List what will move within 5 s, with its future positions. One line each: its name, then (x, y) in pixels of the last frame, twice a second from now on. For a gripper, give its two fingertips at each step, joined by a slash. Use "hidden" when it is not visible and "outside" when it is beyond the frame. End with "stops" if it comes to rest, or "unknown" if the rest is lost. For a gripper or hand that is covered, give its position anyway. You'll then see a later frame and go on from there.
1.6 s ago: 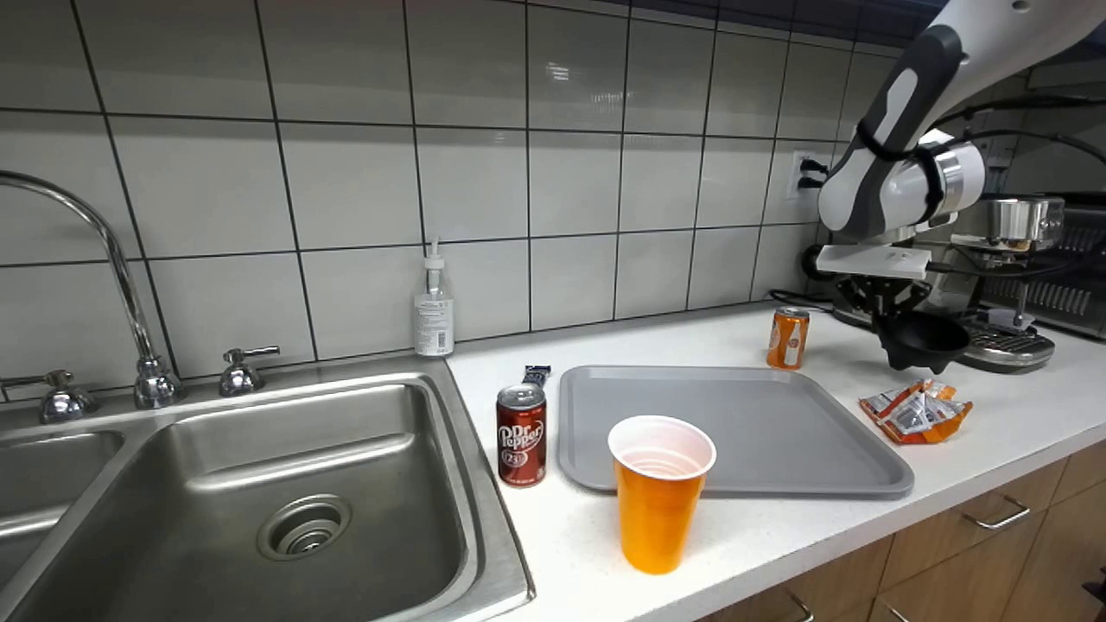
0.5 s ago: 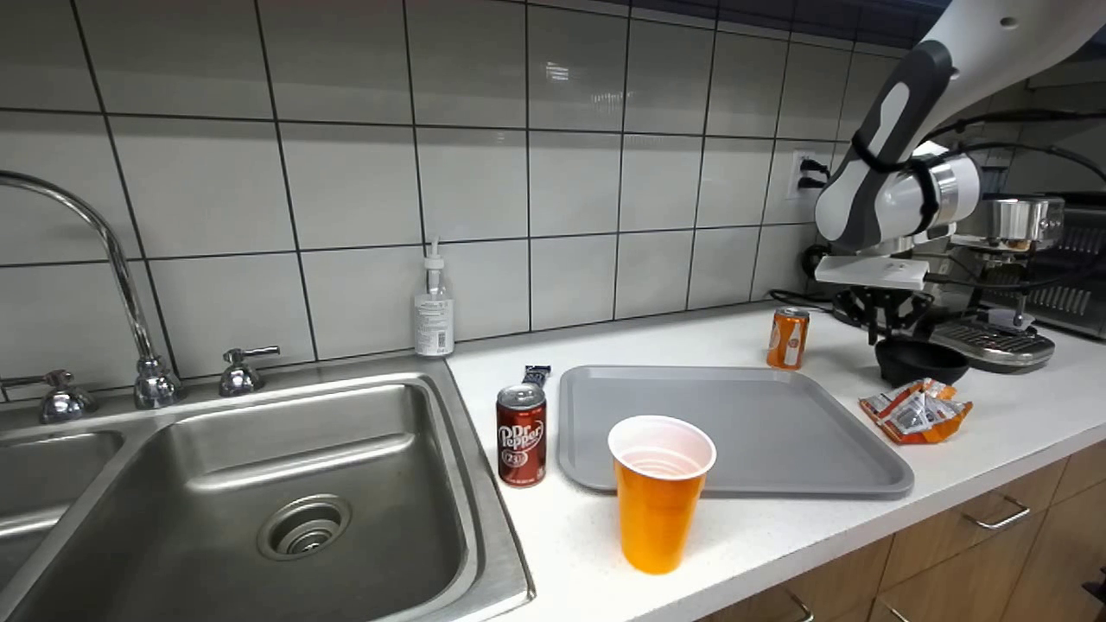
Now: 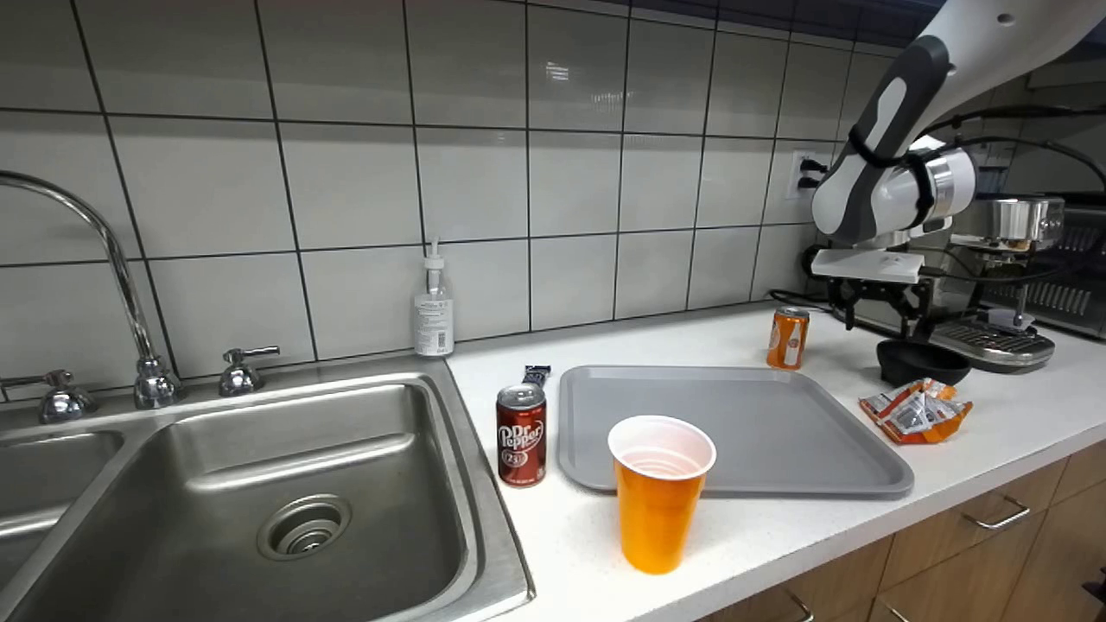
orange soda can: (788, 339) (788, 339) (788, 339) (788, 339) (788, 339) (788, 339) (788, 339) (788, 339) (778, 335) (761, 329) (745, 330)
gripper: (905, 335)/(854, 329) (892, 319)/(834, 312) (865, 304)/(809, 298) (848, 305)/(793, 299) (834, 311)/(779, 305) (831, 320)/(776, 314) (824, 326)/(775, 321) (810, 328)/(775, 324) (802, 325)/(767, 321) (783, 317)/(748, 313) (767, 317)/(731, 313)

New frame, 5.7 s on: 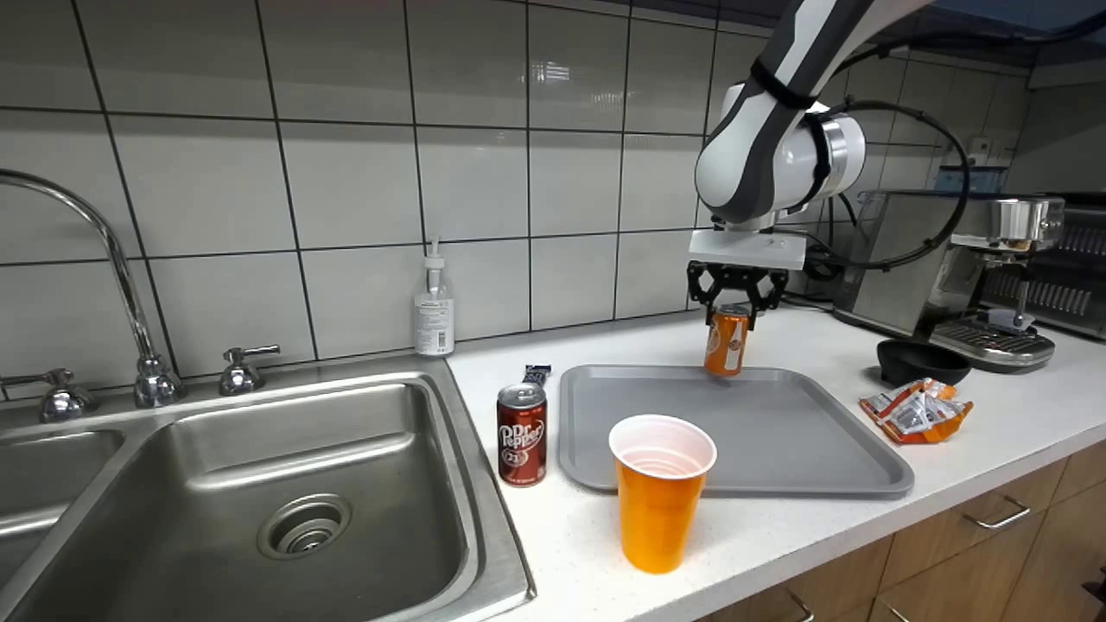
orange soda can: (728, 342) (703, 355) (693, 361) (684, 366) stops
gripper: (750, 327)/(712, 324) (726, 339)/(687, 337) (706, 347)/(667, 345) (703, 350)/(654, 348) (701, 340)/(643, 339) (691, 334)/(630, 335) (690, 334)/(627, 337) (704, 338)/(638, 348) (705, 347)/(637, 360) (712, 353)/(641, 366) (717, 353)/(645, 367)

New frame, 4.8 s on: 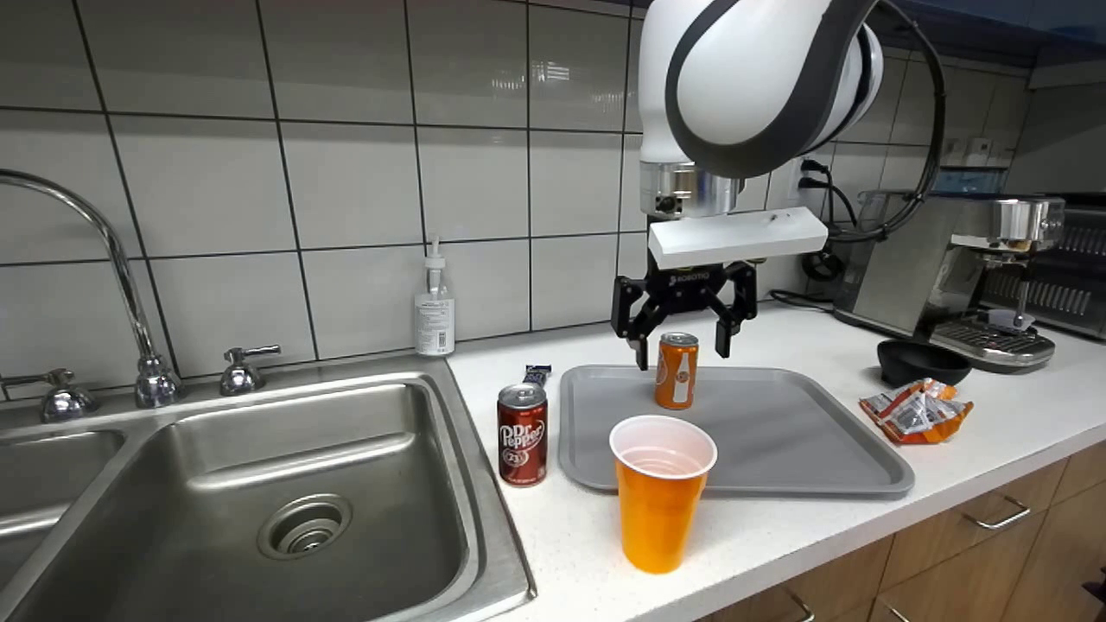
gripper: (717, 352)/(646, 366) (713, 355)/(642, 371) (701, 361)/(629, 378) (706, 373)/(632, 393) (717, 374)/(641, 395) (731, 385)/(652, 409) (750, 404)/(669, 430) (762, 418)/(682, 443) (750, 439)/(678, 461) (722, 457)/(695, 465) (700, 452)/(696, 453)

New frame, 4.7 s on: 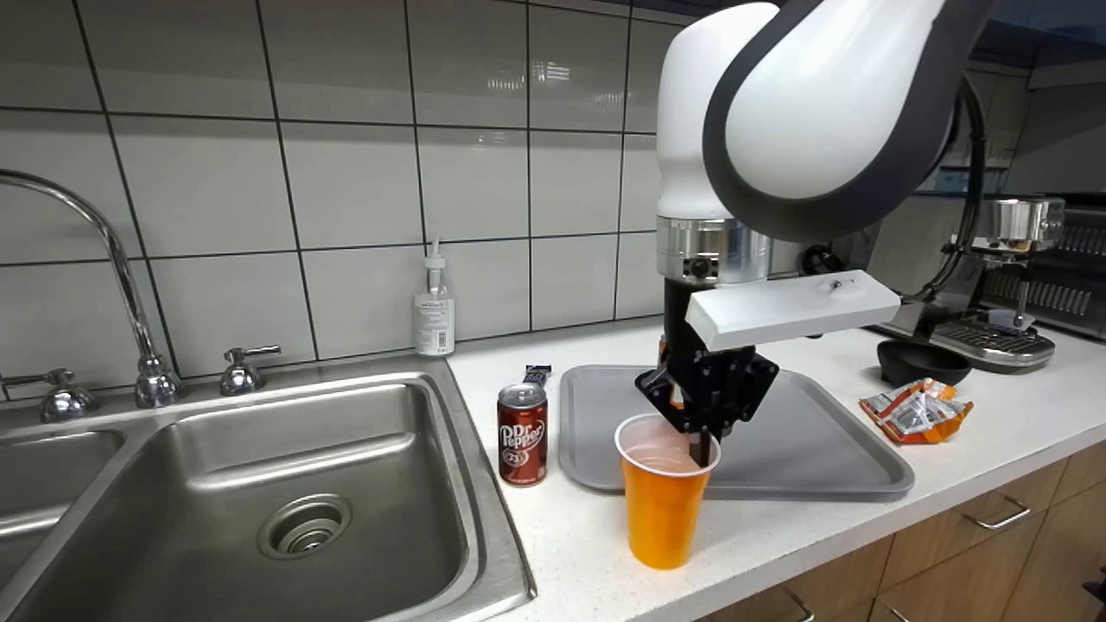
orange plastic cup: (665, 489) (653, 474) (640, 444) (638, 416) (648, 394) (644, 400) (640, 407) stops
gripper: (707, 457)/(700, 459) (693, 445)/(689, 446) (677, 414)/(673, 415) (678, 388)/(674, 389) (686, 372)/(682, 372) (679, 375)/(675, 375) (673, 383)/(667, 383) (687, 376)/(647, 379) (705, 351)/(638, 354) (729, 330)/(662, 333) (778, 324)/(708, 327)

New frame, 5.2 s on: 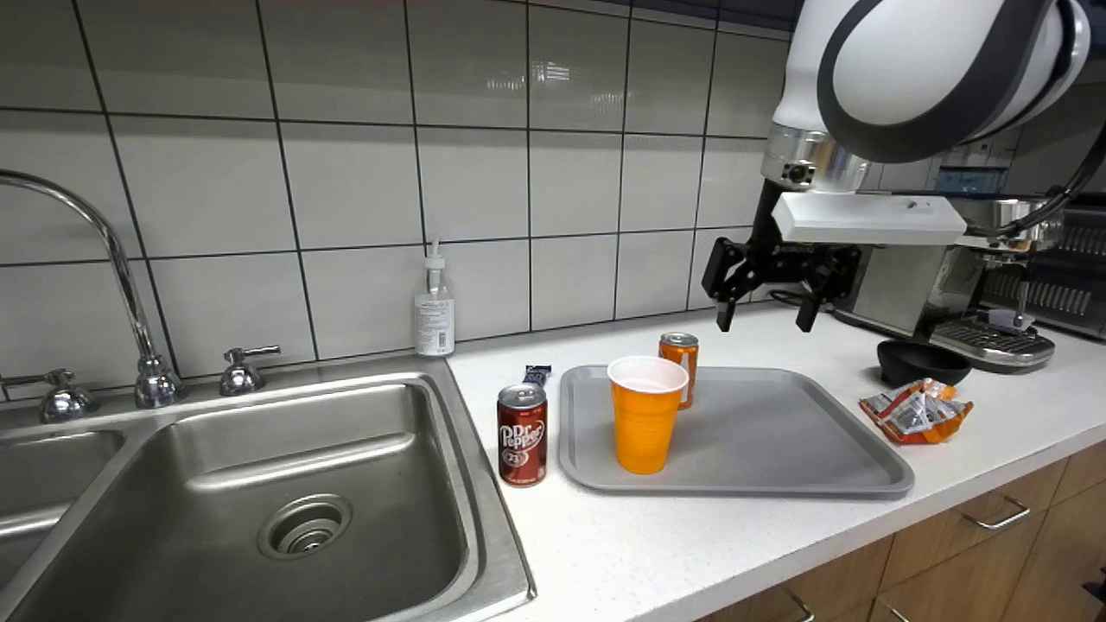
gripper: (798, 325)/(726, 328) (846, 328)/(770, 328) (897, 327)/(816, 324) (936, 329)/(853, 324) (956, 338)/(873, 336) (959, 351)/(880, 350) (956, 366)/(879, 367) (957, 380)/(881, 380) (953, 388)/(878, 386) (933, 394)/(890, 393) (915, 388)/(914, 388)

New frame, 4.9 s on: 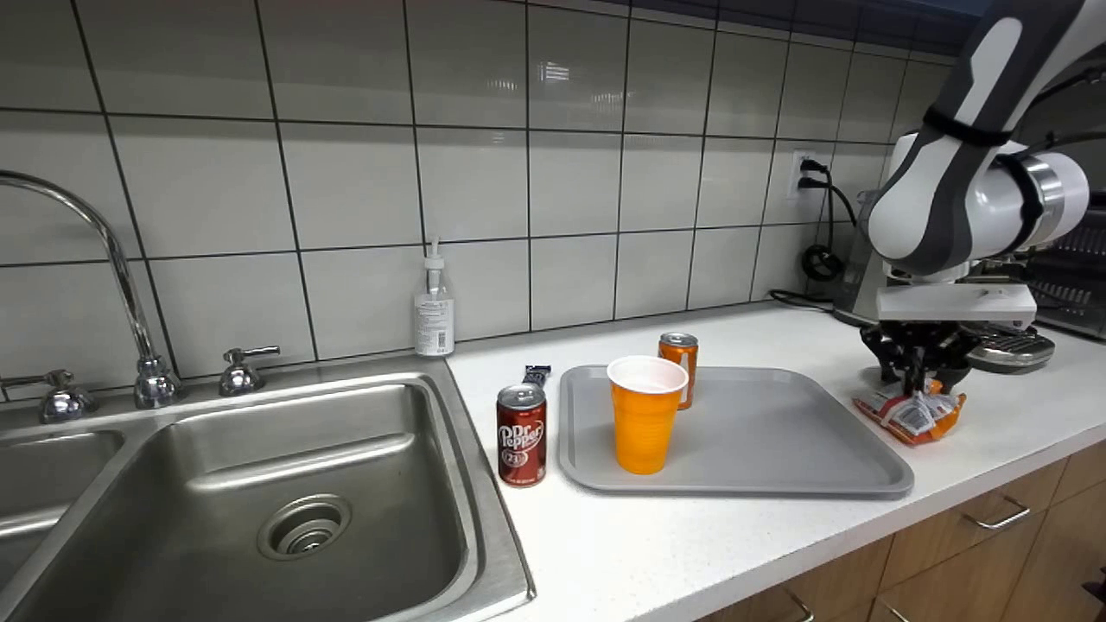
orange snack bag: (911, 413) (915, 400) (904, 383) (881, 368) (841, 374) (809, 385) (796, 405) (793, 418) stops
gripper: (919, 390)/(908, 390) (915, 381)/(914, 381) (908, 359)/(908, 359) (878, 344)/(877, 344) (833, 348)/(833, 348) (808, 360)/(807, 360) (793, 375)/(792, 375) (812, 374)/(772, 376) (826, 353)/(759, 356) (832, 336)/(761, 340) (839, 326)/(764, 331)

